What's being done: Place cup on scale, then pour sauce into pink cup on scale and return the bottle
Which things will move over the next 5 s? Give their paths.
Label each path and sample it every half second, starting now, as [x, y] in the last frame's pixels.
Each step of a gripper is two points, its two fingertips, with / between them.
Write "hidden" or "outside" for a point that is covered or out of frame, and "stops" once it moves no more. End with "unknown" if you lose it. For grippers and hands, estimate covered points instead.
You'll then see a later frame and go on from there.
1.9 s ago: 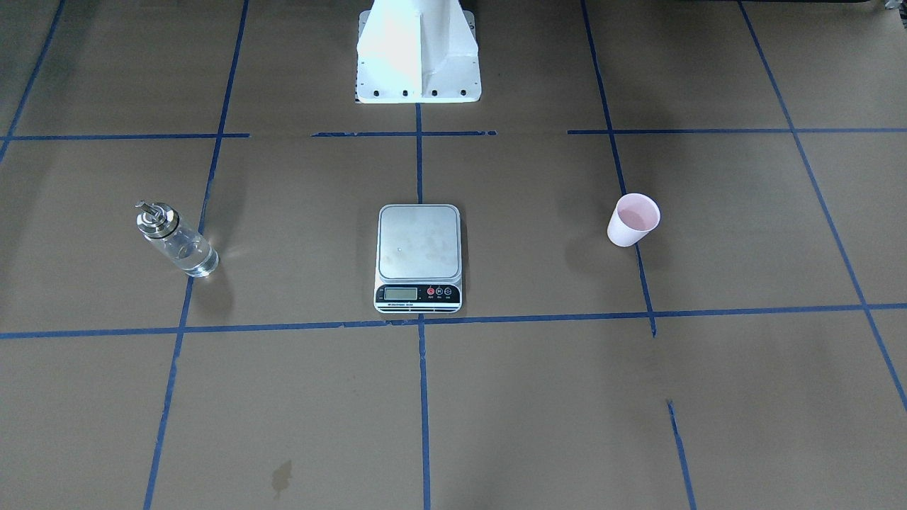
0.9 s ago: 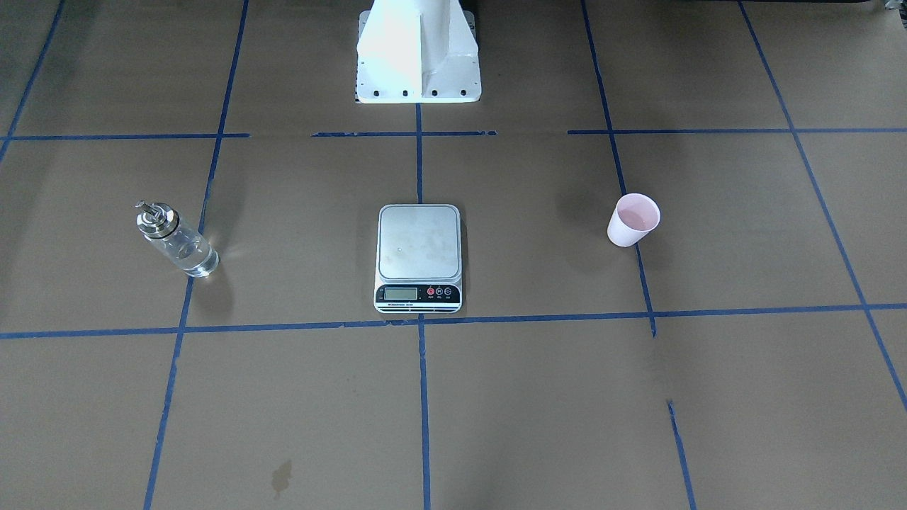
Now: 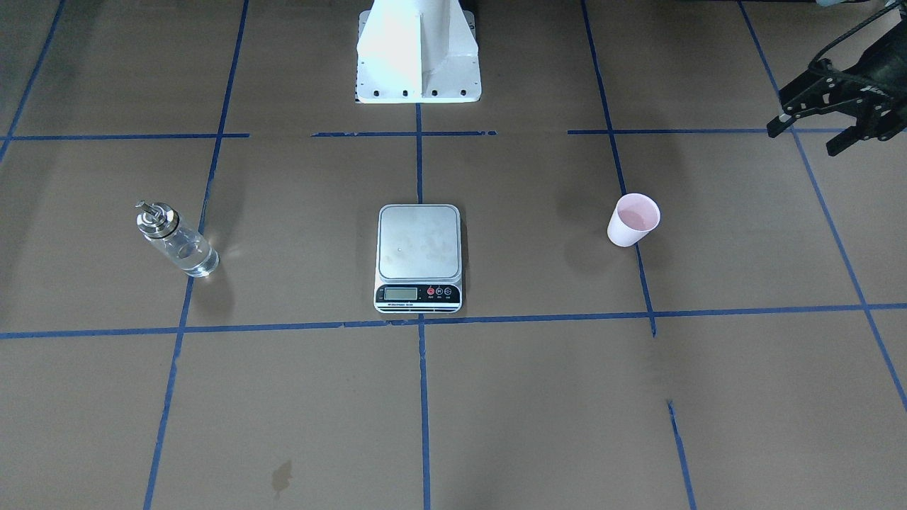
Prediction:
pink cup: [632, 220] [632, 220] [632, 220] [632, 220] [632, 220] [632, 220] [631, 216] [616, 196] [566, 195] [500, 208] [435, 220]
robot's left gripper: [828, 152]/[772, 134] [768, 166]/[713, 158] [708, 178]/[657, 176] [697, 201]/[650, 205] [686, 209]/[642, 214] [674, 208]/[633, 211] [652, 211]/[644, 212] [644, 189]/[642, 189] [588, 167]/[586, 167] [520, 177]/[518, 177] [456, 207]/[455, 207]

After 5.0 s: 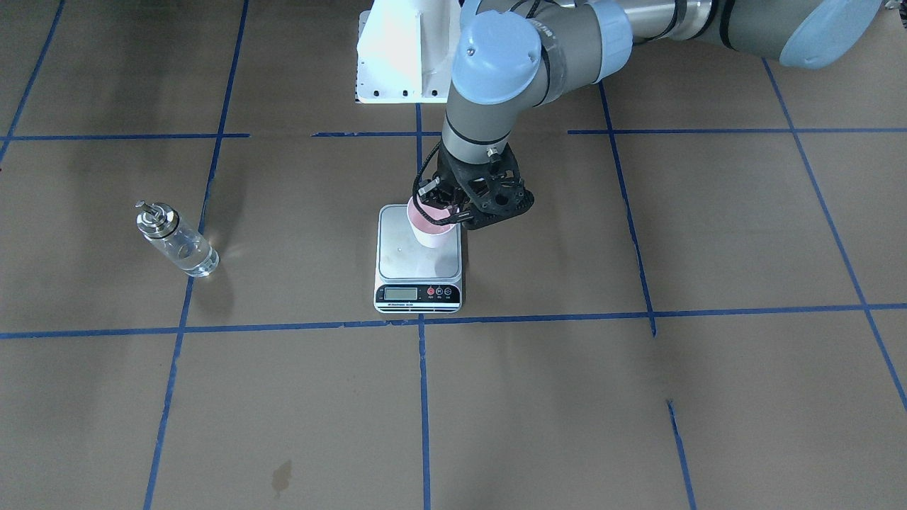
robot's left gripper: [455, 208]/[453, 208] [430, 211]/[429, 211] [430, 209]/[428, 209] [439, 214]/[437, 215] [466, 209]/[440, 218] [520, 181]/[467, 194] [553, 162]/[497, 172] [601, 145]/[543, 146] [692, 166]/[628, 163] [760, 183]/[692, 178] [785, 192]/[714, 187]
robot's right gripper: outside [11, 168]/outside [11, 164]/outside [11, 163]/outside [29, 163]/outside [64, 150]/[15, 153] [158, 155]/[110, 156] [192, 163]/[142, 165] [195, 181]/[141, 183] [207, 196]/[154, 200] [212, 203]/[160, 208]

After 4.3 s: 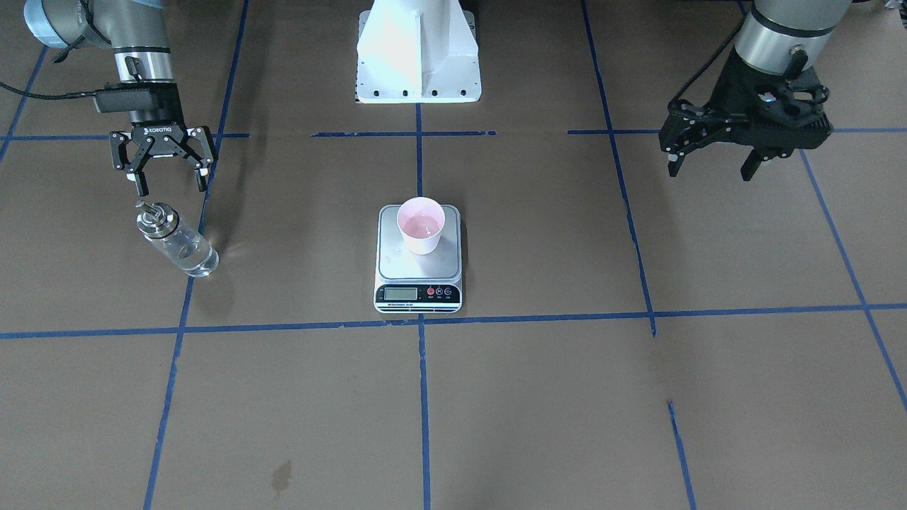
robot's left gripper: [741, 178]/[674, 173] [782, 191]/[712, 186] [786, 194]/[716, 189] [786, 195]/[716, 190] [794, 200]/[723, 194] [797, 200]/[726, 195] [803, 202]/[731, 198] [805, 204]/[733, 200] [804, 204]/[732, 200] [805, 204]/[733, 199] [818, 202]/[745, 197]
robot's right gripper: [201, 191]/[147, 195] [213, 202]/[161, 207] [209, 205]/[155, 210] [210, 216]/[156, 220] [209, 228]/[155, 231] [205, 233]/[149, 235] [209, 242]/[153, 245] [208, 247]/[151, 249] [210, 251]/[153, 254] [205, 256]/[165, 258] [206, 246]/[164, 250]

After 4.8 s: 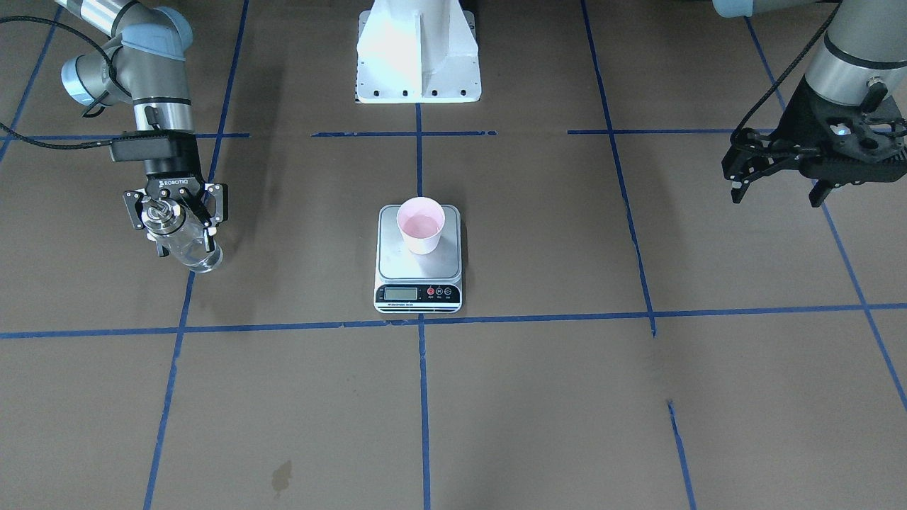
clear glass bottle with metal spout: [183, 237] [187, 227] [191, 217] [201, 211] [225, 215] [249, 219] [273, 223] [295, 228] [308, 233] stops
robot's left gripper: [808, 203]/[736, 199] [852, 201]/[776, 193] [883, 203]/[807, 191] outside/[840, 199] outside outside outside stops
robot's right gripper: [207, 252]/[167, 255] [212, 239]/[168, 244] [217, 228]/[171, 234] [232, 232]/[184, 237] [251, 238]/[203, 242] [270, 246]/[225, 246] [284, 245]/[249, 239] [305, 253]/[277, 244] [309, 259]/[289, 249] [320, 258]/[304, 246] [315, 258]/[304, 244]

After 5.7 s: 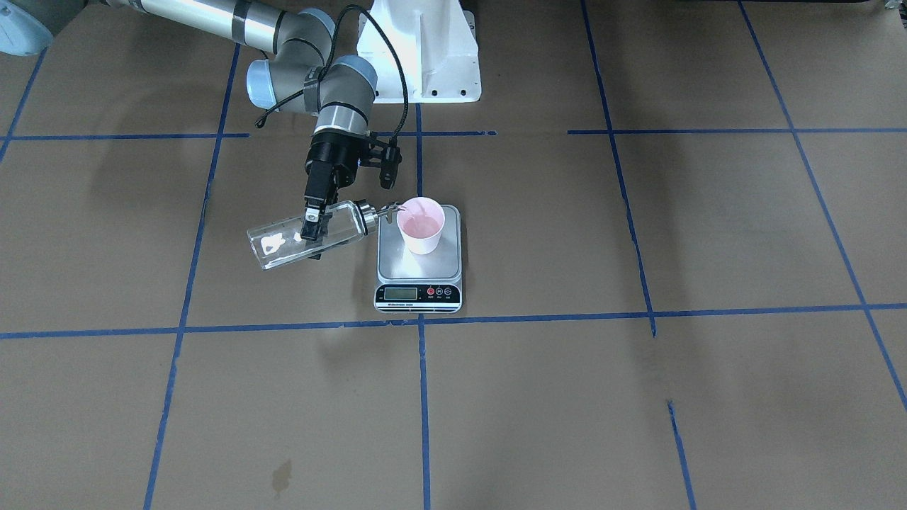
clear glass bottle with metal spout: [315, 234] [316, 232] [317, 231] [317, 229] [318, 228] [319, 226] [321, 225] [319, 222] [307, 212] [295, 202] [277, 197]
robot's right gripper: [310, 259]/[307, 243] [311, 257]/[308, 242] [312, 257]/[309, 241] [312, 256]/[310, 240] [313, 255]/[310, 239] [316, 252]/[311, 236] [318, 251]/[312, 234] [322, 249]/[314, 233] [335, 232]/[313, 218] [327, 220]/[289, 215] [299, 223]/[254, 222]

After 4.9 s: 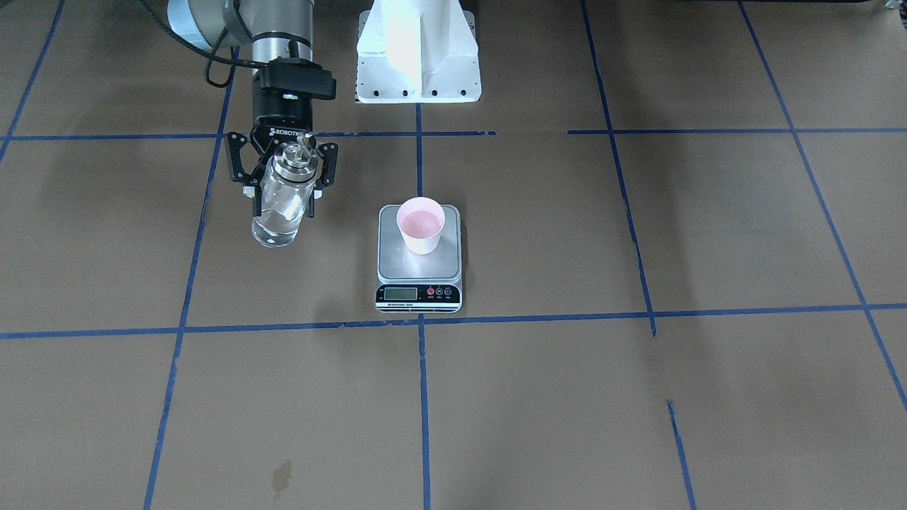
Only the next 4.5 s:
clear glass bottle with metal spout: [286, 194] [244, 208] [220, 216] [206, 220] [191, 225] [184, 226] [177, 228] stops
robot's right gripper: [307, 221]/[263, 220] [271, 233]/[226, 232] [232, 242]/[188, 238] [207, 247]/[164, 244] [213, 246]/[172, 245] [200, 247]/[160, 245] stops

